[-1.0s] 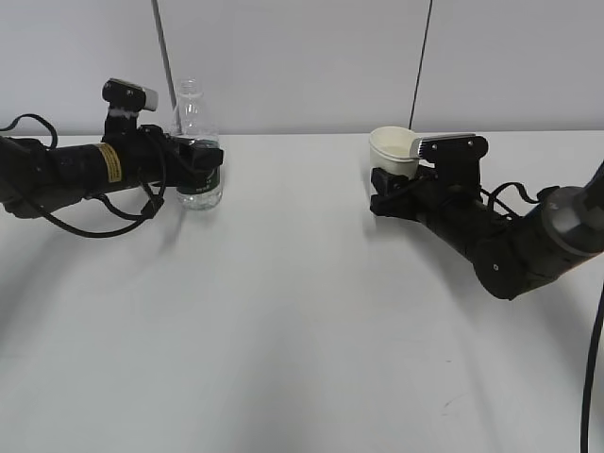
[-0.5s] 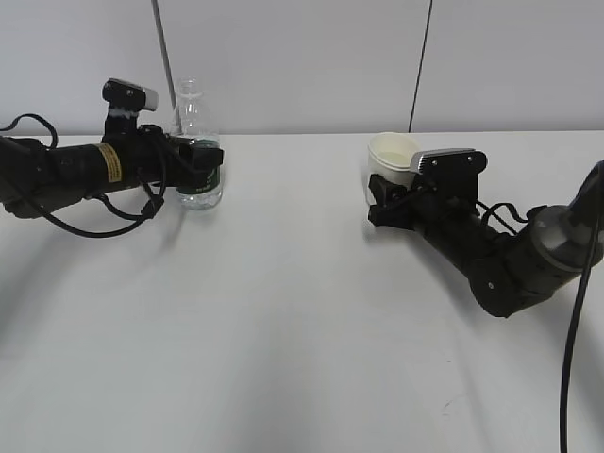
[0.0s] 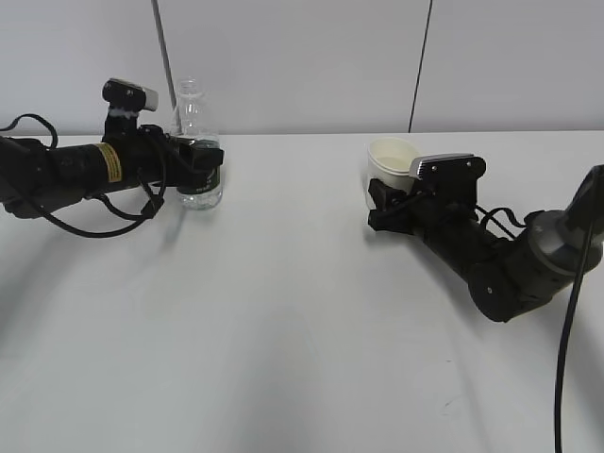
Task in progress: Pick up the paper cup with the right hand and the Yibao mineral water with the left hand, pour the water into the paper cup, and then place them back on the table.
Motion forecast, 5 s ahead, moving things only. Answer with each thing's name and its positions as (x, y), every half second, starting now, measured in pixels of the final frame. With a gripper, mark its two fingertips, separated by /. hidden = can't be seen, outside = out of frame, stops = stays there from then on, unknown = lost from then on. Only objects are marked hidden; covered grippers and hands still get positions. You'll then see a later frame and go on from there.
robot's left gripper: (206, 149)/(220, 156) (206, 149)/(220, 156) (206, 149)/(220, 156) (206, 149)/(220, 155) (206, 149)/(220, 155) (206, 149)/(220, 155) (204, 140)/(227, 150) (202, 137)/(228, 148) (198, 112)/(226, 122) (182, 73)/(212, 81) (122, 28)/(161, 29)
robot's right gripper: (376, 187)/(406, 183) (376, 188)/(407, 183) (373, 190)/(410, 184) (375, 201)/(412, 195) (384, 199)/(423, 193) (412, 194)/(456, 187) (417, 173)/(462, 166) (419, 166)/(465, 159) (421, 157)/(468, 150) (433, 124)/(482, 117) (438, 71)/(490, 65)

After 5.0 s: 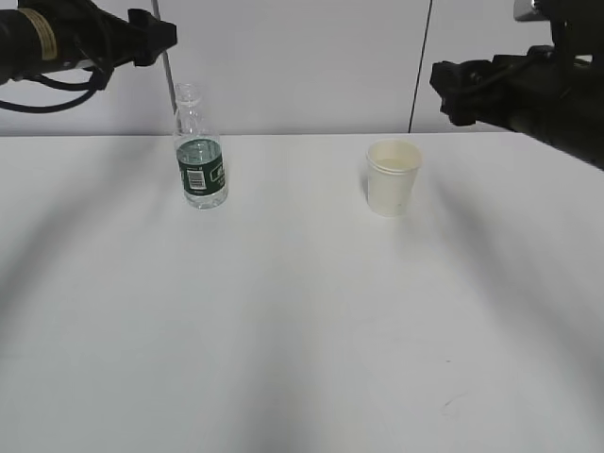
robot's left gripper: (129, 31)/(168, 32) (46, 29)/(91, 26) (48, 74)/(91, 70) (36, 48)/(82, 47) (7, 57)/(57, 59) (24, 69)/(72, 69) outside outside outside stops
robot's right gripper: (438, 74)/(490, 69) (443, 52)/(496, 48) (460, 34)/(516, 32) (475, 22)/(534, 21) (497, 30)/(561, 30) (490, 27)/(554, 28) outside outside outside outside outside

